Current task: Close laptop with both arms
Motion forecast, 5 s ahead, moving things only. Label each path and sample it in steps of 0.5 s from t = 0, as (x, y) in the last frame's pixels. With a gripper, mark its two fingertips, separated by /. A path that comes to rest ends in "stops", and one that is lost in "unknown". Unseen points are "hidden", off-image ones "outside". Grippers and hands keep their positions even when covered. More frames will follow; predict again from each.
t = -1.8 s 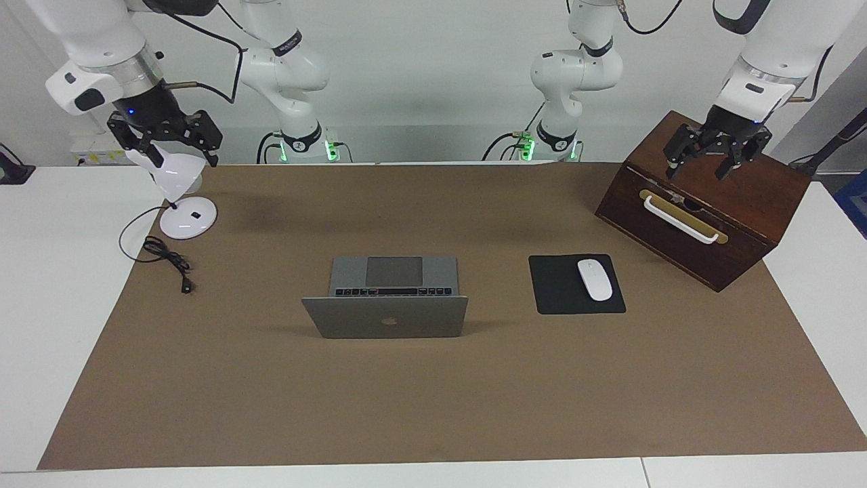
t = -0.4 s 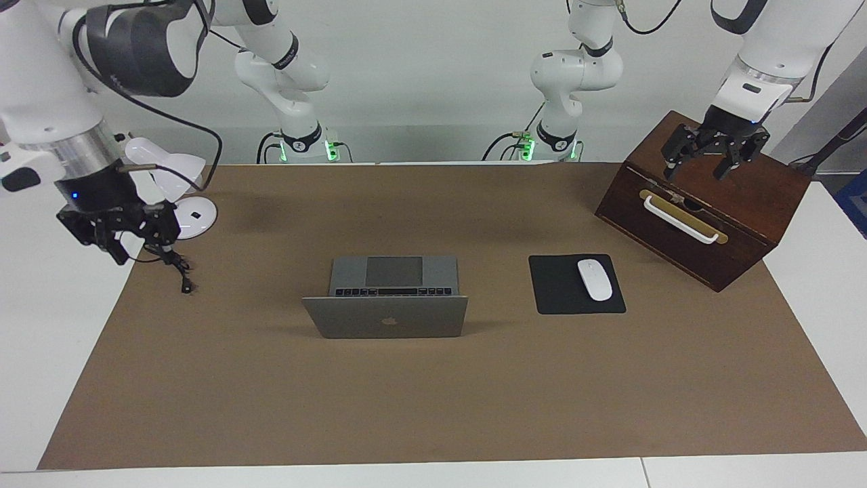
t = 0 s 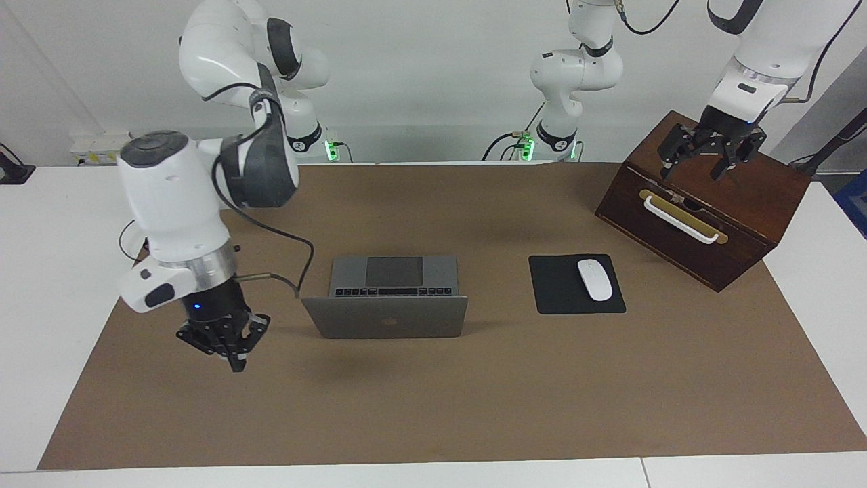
robot's left gripper: (667, 175)/(714, 176) (671, 178)/(705, 179) (687, 187)/(687, 187) (623, 214)/(623, 214) (561, 219)/(561, 219) (512, 225)/(512, 225) (476, 245)/(476, 245) (463, 256)/(464, 256) (455, 262)/(455, 262) stops
robot's right gripper: (238, 367)/(240, 367) (332, 363)/(332, 363) (354, 358)/(355, 358) (346, 358)/(347, 358) (345, 353)/(345, 353) (341, 343)/(341, 343) (339, 334)/(339, 334) (343, 315)/(343, 315) (346, 293)/(347, 293) stops

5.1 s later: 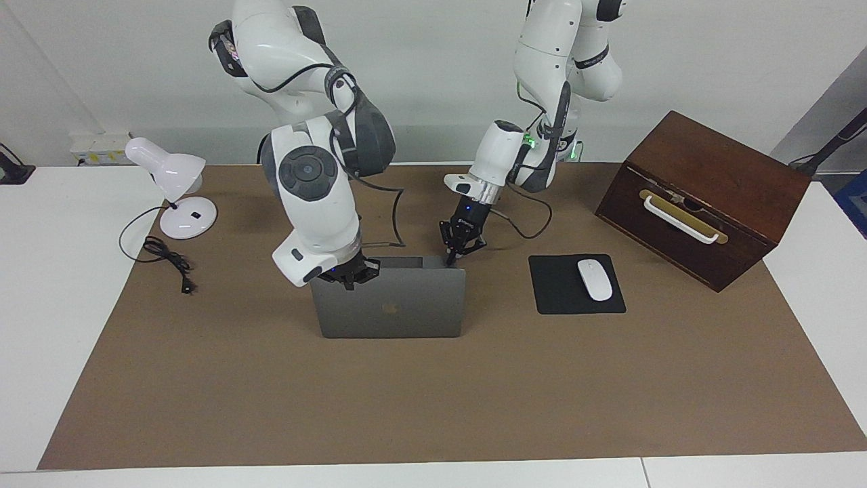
robot's right gripper: (350, 287)/(350, 287) (347, 283)/(347, 283) (348, 290)/(348, 290) (352, 300)/(353, 300) (353, 303)/(354, 303) (354, 306)/(355, 306) (355, 307)/(355, 307) (351, 306)/(352, 306) (294, 333)/(317, 332) (175, 311)/(236, 301) (163, 256)/(222, 251)

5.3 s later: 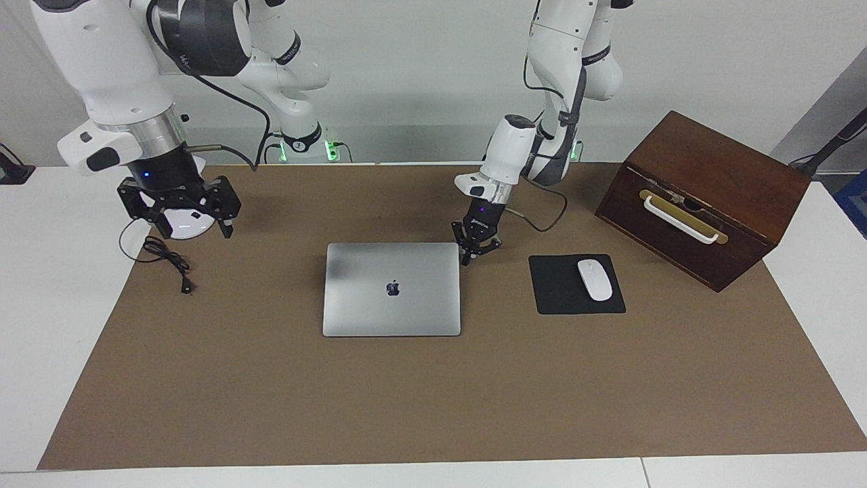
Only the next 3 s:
robot's left gripper: (465, 265)/(465, 265) (483, 242)/(483, 242) (511, 224)/(512, 224) (550, 206)/(555, 208) (582, 198)/(619, 204) (652, 190)/(694, 190) (672, 181)/(717, 181)
robot's right gripper: (171, 235)/(226, 234) (191, 229)/(242, 230) (195, 224)/(246, 225) (186, 199)/(238, 201) (172, 190)/(225, 190) stops

